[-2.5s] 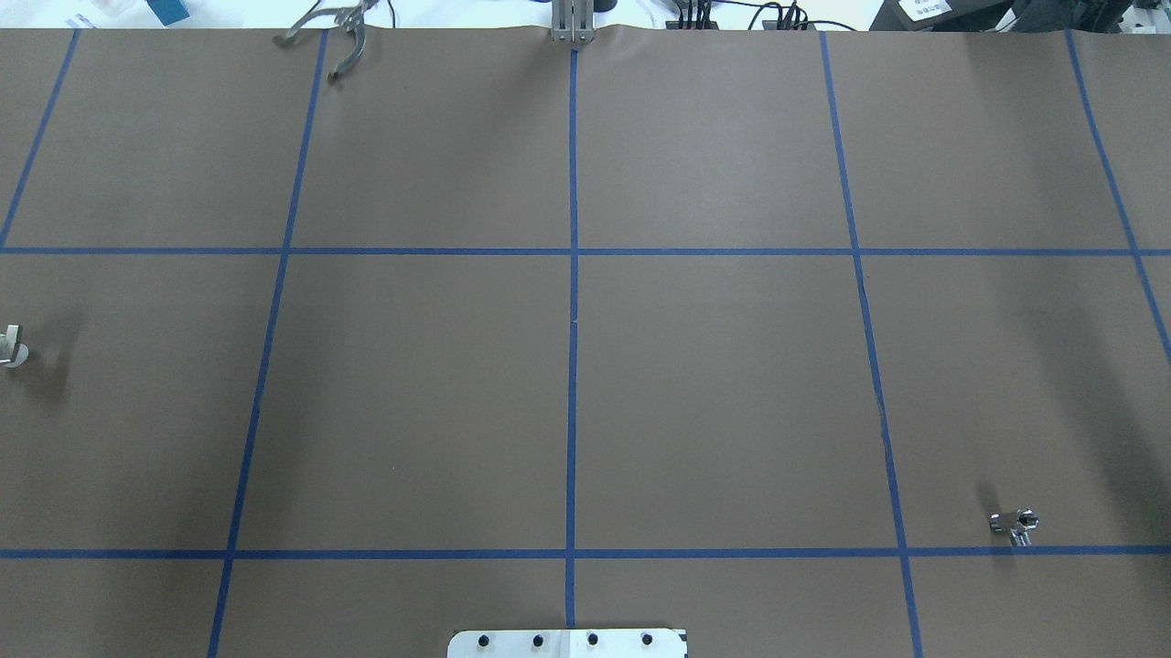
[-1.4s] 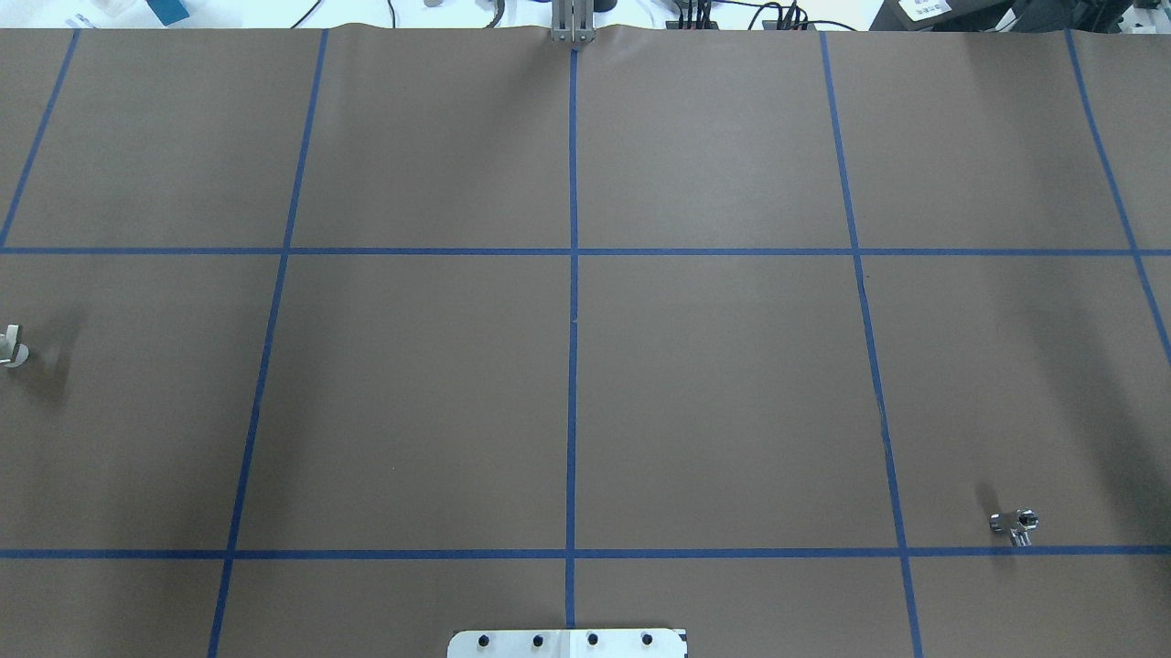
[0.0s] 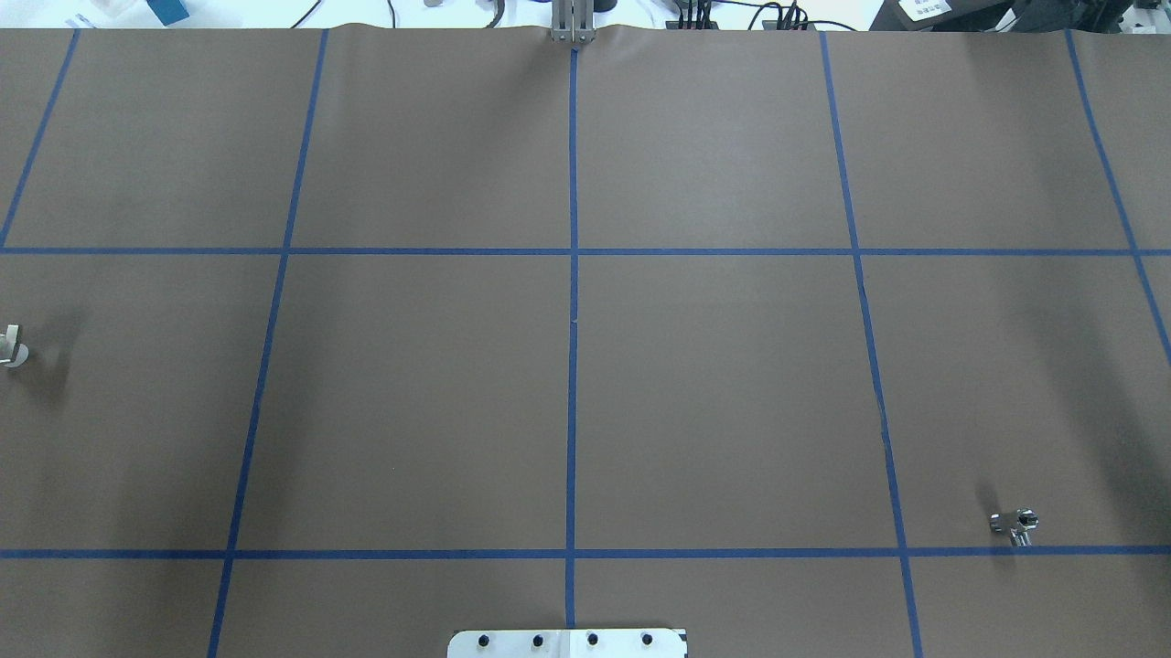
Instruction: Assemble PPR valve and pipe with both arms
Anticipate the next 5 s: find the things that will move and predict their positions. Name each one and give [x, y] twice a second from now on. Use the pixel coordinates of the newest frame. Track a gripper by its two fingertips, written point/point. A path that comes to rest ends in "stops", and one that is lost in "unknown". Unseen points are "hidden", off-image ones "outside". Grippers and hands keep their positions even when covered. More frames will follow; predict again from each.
white PPR valve: [9, 347] [9, 347] [9, 347] [9, 347] [9, 347] [9, 347] [9, 347] [11, 346] [15, 342] [66, 316] [185, 298]
robot's left gripper: outside outside outside outside outside outside outside outside outside outside/[7, 305] [174, 291]/[204, 287]
robot's right gripper: outside outside outside outside outside outside outside stops

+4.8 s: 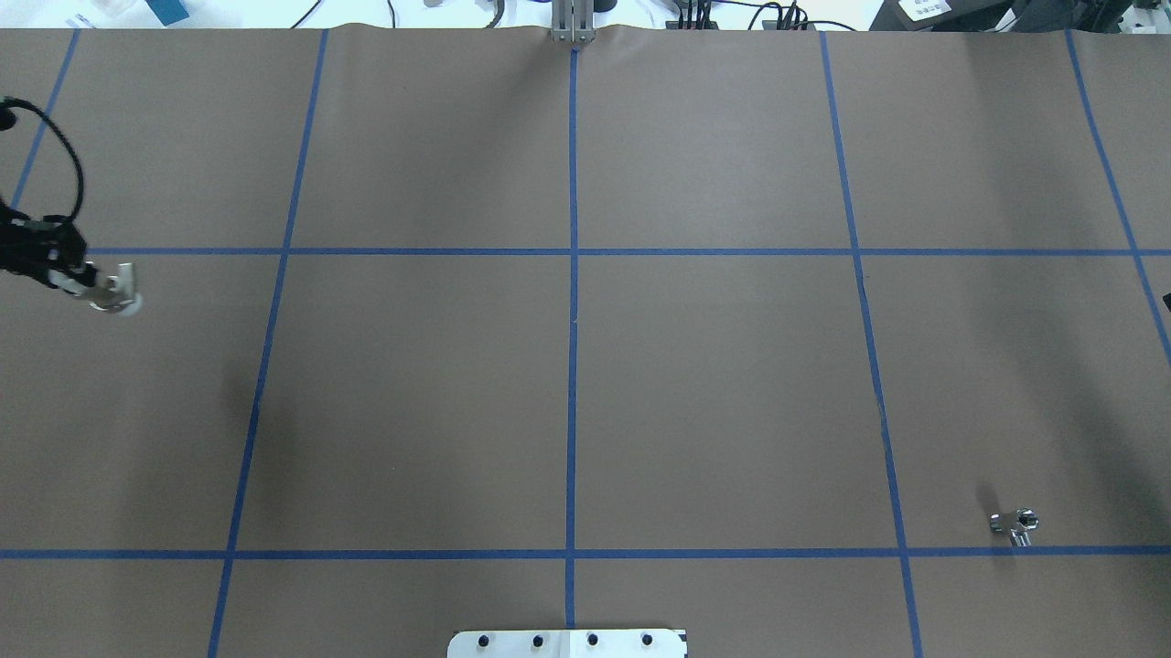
white PPR valve: [115, 292] [269, 304] [422, 315] [542, 327] [563, 337] [571, 344] [573, 347] [574, 351] stops
robot's left gripper: [51, 282]/[81, 281] [335, 319]/[364, 312] [485, 318]/[514, 308] [532, 329]/[559, 319] [552, 340]/[579, 330] [557, 345]/[583, 335] [558, 349]/[584, 339] [558, 353]/[584, 343] [558, 356]/[584, 347] [559, 357]/[586, 348] [550, 357]/[596, 341]

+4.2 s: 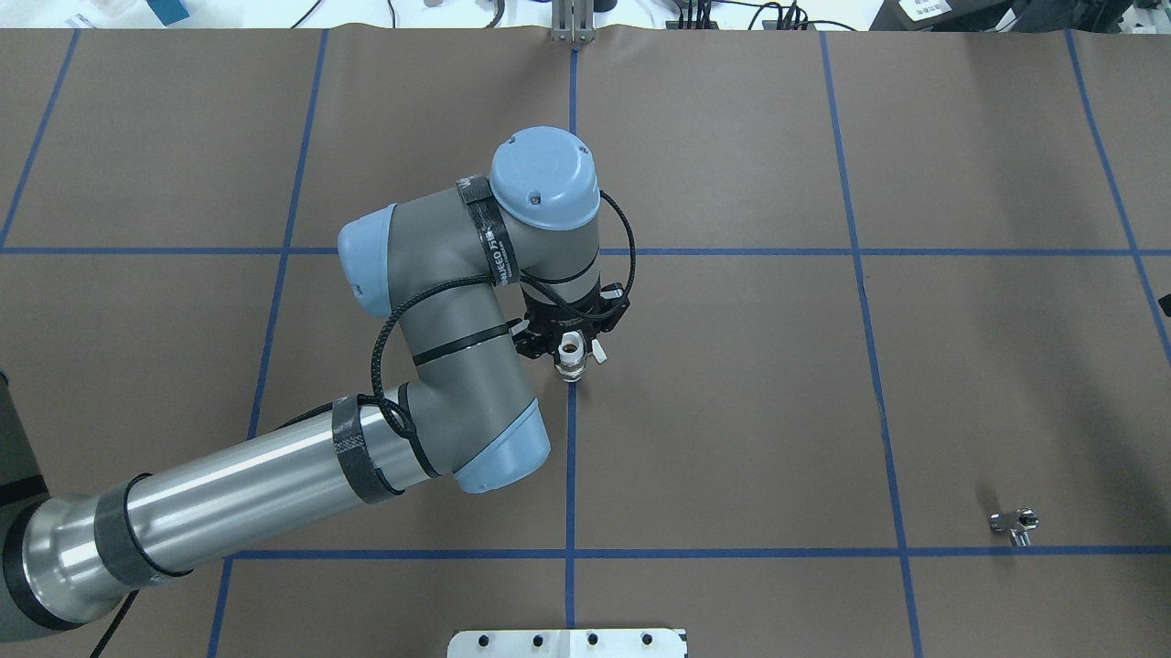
robot's left gripper: [558, 357]/[584, 348] [558, 357]/[588, 347] [547, 355]/[599, 337] [501, 363]/[558, 344] [465, 371]/[524, 352] stops
robot's right gripper: [1164, 313]/outside [1164, 313]/outside [1159, 312]/outside [1080, 323]/[1141, 313] [986, 392]/[1049, 385] [981, 460]/[1047, 453] [990, 502]/[1055, 495] [992, 516]/[1055, 511] [990, 529]/[1050, 525] [999, 531]/[1038, 528] [1006, 528]/[1028, 526]

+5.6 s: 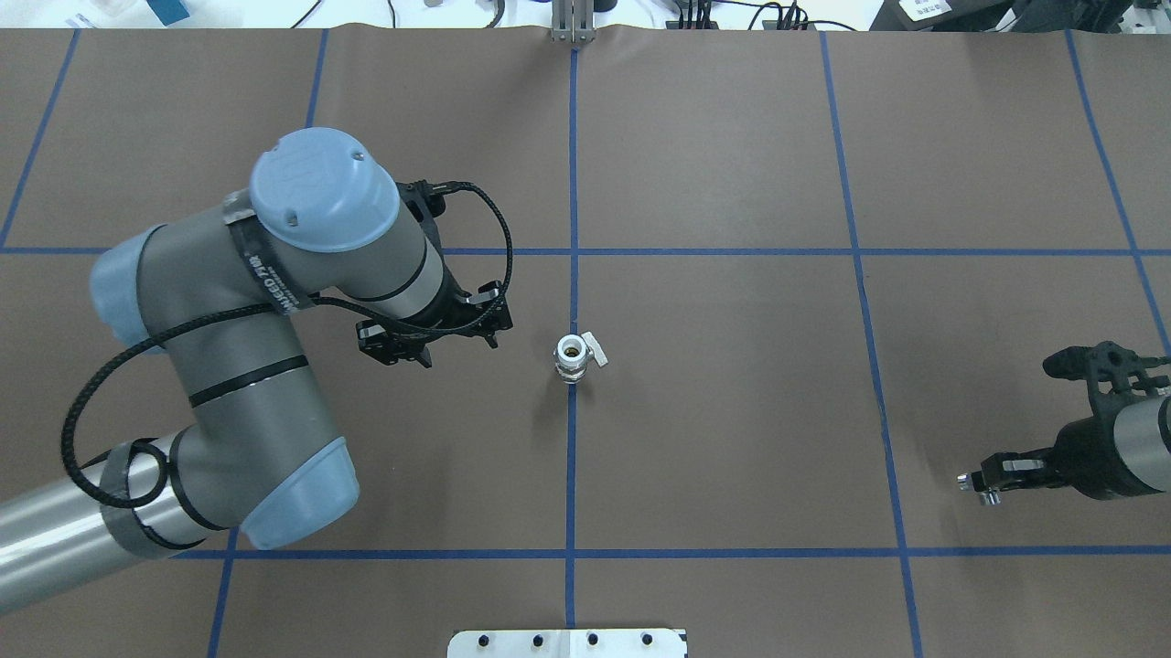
chrome pipe fitting: [984, 484] [860, 404] [719, 357] [617, 327] [578, 320] [569, 337] stops
robot's left gripper: [431, 359]/[491, 342] [337, 348]/[399, 339] [250, 337]/[312, 335] [190, 326]/[252, 329] [144, 330]/[202, 337] stops
robot's right gripper: [984, 492]/[1005, 492] [873, 414]/[894, 416] [731, 361]/[755, 366] [614, 325]/[638, 333] [558, 310]/[582, 317] [551, 331]/[575, 338] [554, 342]/[578, 349] stops

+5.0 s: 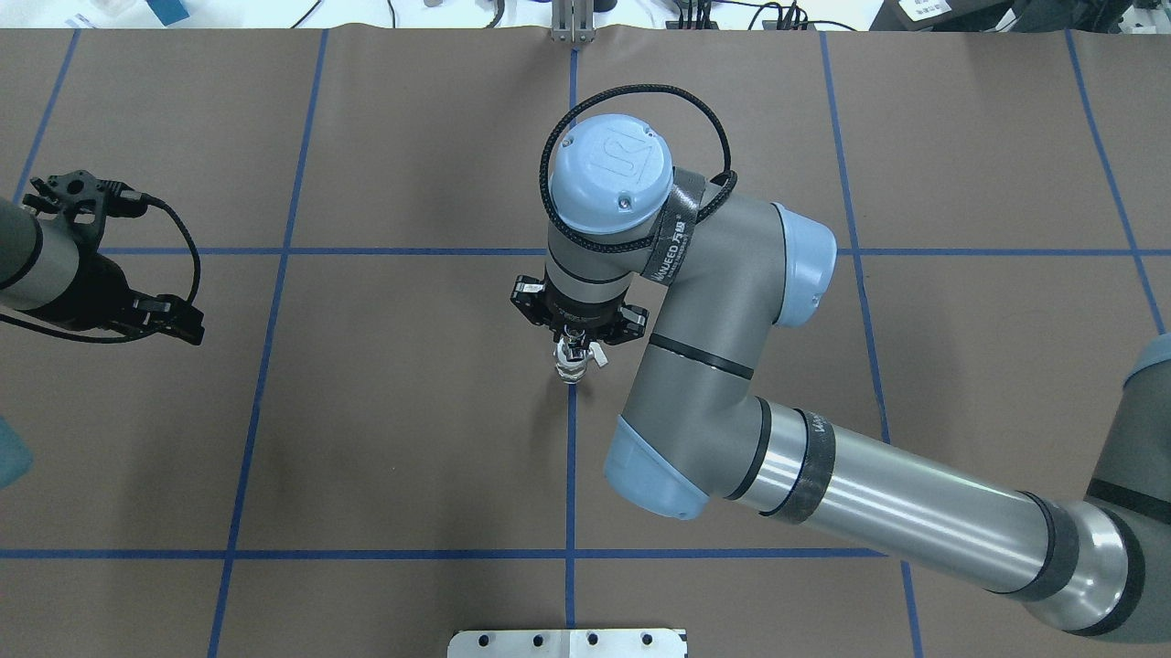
robot's left gripper: [141, 330]/[199, 337] [141, 330]/[199, 337] [142, 329]/[200, 336] [142, 329]/[200, 336] [142, 329]/[200, 336] [143, 329]/[201, 335] [143, 329]/[201, 335] [143, 328]/[201, 335] [143, 328]/[201, 335] [140, 329]/[200, 335] [99, 318]/[158, 324]
robot's right gripper: [558, 341]/[581, 347] [559, 342]/[583, 348] [558, 342]/[581, 348] [558, 344]/[581, 350] [557, 347]/[580, 353] [558, 349]/[581, 354] [559, 349]/[582, 355] [559, 349]/[584, 355] [549, 346]/[595, 357] [549, 337]/[623, 356] [699, 347]/[777, 360]

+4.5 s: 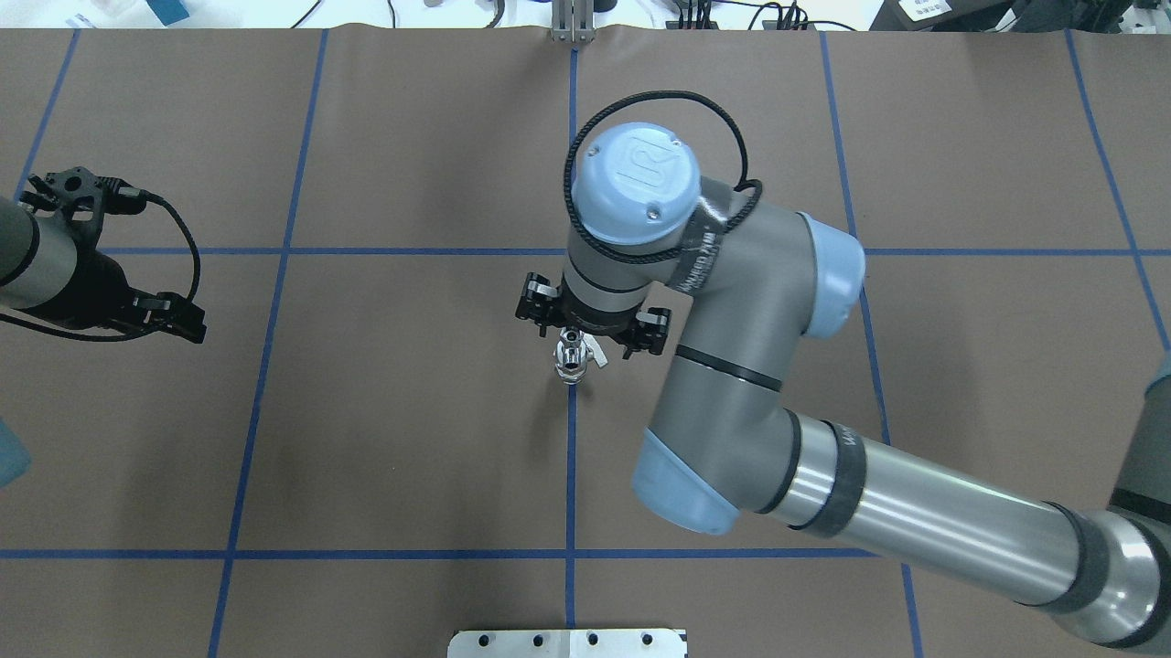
robot's left gripper: [140, 329]/[200, 335] [99, 318]/[158, 324] outside/[25, 316] outside outside outside outside outside outside outside outside
robot's right gripper: [549, 337]/[623, 356] [699, 347]/[777, 360] [905, 331]/[982, 333] [1134, 317]/outside outside outside outside outside outside outside outside

